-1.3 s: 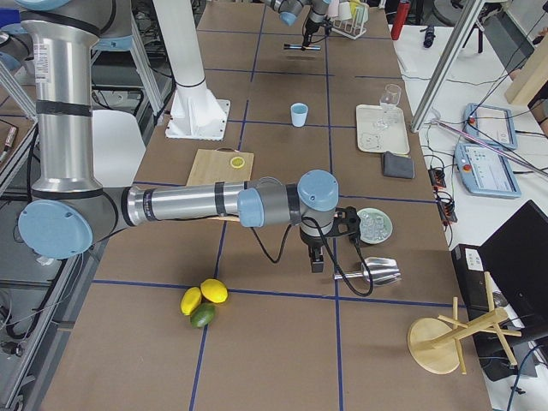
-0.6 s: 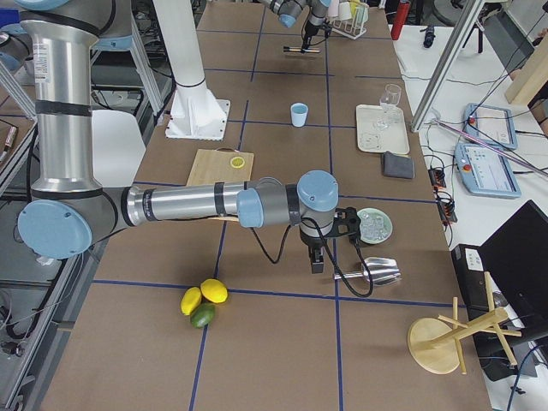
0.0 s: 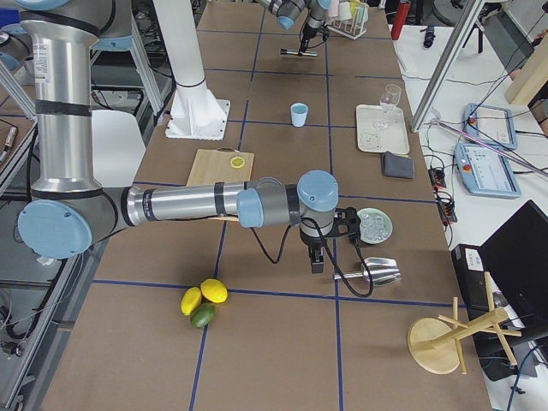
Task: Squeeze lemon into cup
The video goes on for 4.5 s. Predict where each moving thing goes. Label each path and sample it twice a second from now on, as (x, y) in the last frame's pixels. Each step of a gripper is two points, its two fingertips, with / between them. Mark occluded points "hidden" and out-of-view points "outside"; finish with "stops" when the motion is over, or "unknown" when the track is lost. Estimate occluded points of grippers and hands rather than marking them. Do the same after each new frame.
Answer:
robot's left gripper: (299, 53)/(298, 56) (297, 55)/(297, 58) (298, 50)/(296, 59) (304, 45)/(302, 53) (324, 21)/(323, 29) outside outside outside stops
robot's right gripper: (312, 238)/(316, 267) (312, 238)/(315, 267) (312, 239)/(315, 268) (312, 240)/(314, 270) (308, 252)/(310, 281) (305, 252)/(305, 282) stops

